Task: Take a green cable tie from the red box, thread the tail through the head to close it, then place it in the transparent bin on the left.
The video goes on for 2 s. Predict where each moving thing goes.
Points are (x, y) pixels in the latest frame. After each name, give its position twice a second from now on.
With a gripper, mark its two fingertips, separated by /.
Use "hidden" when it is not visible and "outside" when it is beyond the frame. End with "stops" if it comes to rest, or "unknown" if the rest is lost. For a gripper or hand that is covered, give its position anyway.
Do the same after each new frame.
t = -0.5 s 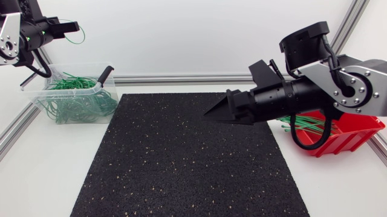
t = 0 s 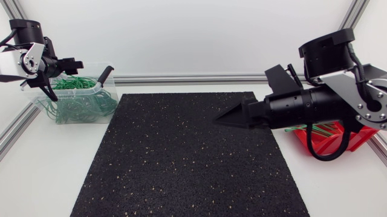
robot's left gripper: (56, 66)/(75, 64) (20, 63)/(55, 59) (19, 85)/(58, 80) (23, 106)/(61, 102) (37, 125)/(73, 124)
robot's right gripper: (212, 122)/(230, 125) (242, 121)/(263, 119) (279, 127)/(309, 121) (294, 131)/(327, 127) (302, 133)/(336, 133)

